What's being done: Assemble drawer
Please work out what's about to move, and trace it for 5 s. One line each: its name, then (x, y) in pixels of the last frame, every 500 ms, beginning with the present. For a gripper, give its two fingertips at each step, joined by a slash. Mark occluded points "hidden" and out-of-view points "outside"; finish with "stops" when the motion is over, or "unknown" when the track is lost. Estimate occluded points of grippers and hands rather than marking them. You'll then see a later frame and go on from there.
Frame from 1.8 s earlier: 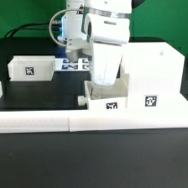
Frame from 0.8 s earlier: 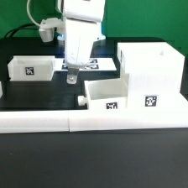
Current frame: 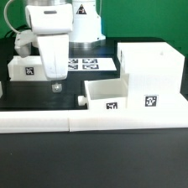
white drawer with knob: (106, 97) (108, 96) (112, 96) (116, 96) (117, 96) (117, 96) (125, 96) (132, 96) (136, 96) (140, 96) (142, 95)
gripper: (56, 89)/(53, 77) (73, 93)/(69, 79) (89, 92)/(86, 78) (91, 93)/(88, 78) (78, 93)/(75, 79) (78, 97)/(75, 82) (87, 99)/(81, 84) (97, 100)/(90, 84) (108, 101)/(101, 85) (102, 101)/(96, 85) (83, 83)/(80, 71)

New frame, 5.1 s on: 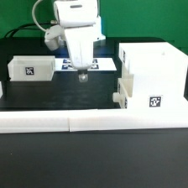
gripper: (83, 79)/(81, 69) (82, 73)/(81, 64) (72, 69)/(81, 61) (65, 63)/(83, 57) (55, 58)/(79, 55) (49, 53)/(76, 51) (45, 53)/(71, 52) (36, 60)/(61, 59) (39, 66)/(64, 64) (42, 70)/(66, 68) (45, 69)/(64, 68)

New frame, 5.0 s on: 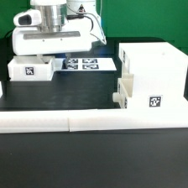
white drawer with knob: (32, 68) (35, 69) (36, 69) (43, 67) (51, 64) (58, 63) (64, 68) (74, 71) (79, 73) (83, 76) (85, 76)
gripper: (45, 69)/(64, 68) (54, 69)/(55, 69) (55, 68)/(56, 68) (68, 58)/(69, 58) (73, 60)/(75, 60) (69, 63)/(70, 62) (68, 66)/(69, 65) (67, 67)/(67, 66) (67, 68)/(67, 68) (72, 70)/(72, 69) (73, 71)/(73, 71)

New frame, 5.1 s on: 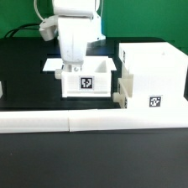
white drawer with knob: (86, 76) (95, 77) (101, 77) (104, 77) (107, 78) (107, 78) (107, 78) (106, 79) (107, 78) (108, 78) (111, 78)
gripper: (74, 71)/(75, 71) (81, 71)/(81, 71) (86, 72)/(86, 71) (90, 72)/(90, 71) (91, 72)/(91, 72) (92, 73)/(91, 72) (92, 73)/(92, 72) (93, 73)/(92, 72) (94, 73)/(94, 72) (94, 73)/(94, 72) (96, 74)/(96, 73)

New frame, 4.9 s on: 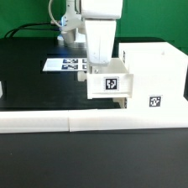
white drawer with knob: (110, 78) (113, 78) (114, 78) (114, 78) (114, 78) (114, 78) (114, 78) (119, 78) (136, 77) (148, 77) (148, 77)
gripper: (96, 73)/(96, 73) (99, 74)/(99, 73) (101, 74)/(100, 73) (102, 73)/(101, 68) (94, 61)/(93, 51) (78, 57)/(77, 47) (70, 74)/(68, 62) (82, 80)/(81, 67) (97, 84)/(96, 70) (110, 83)/(110, 68) (95, 80)/(102, 68)

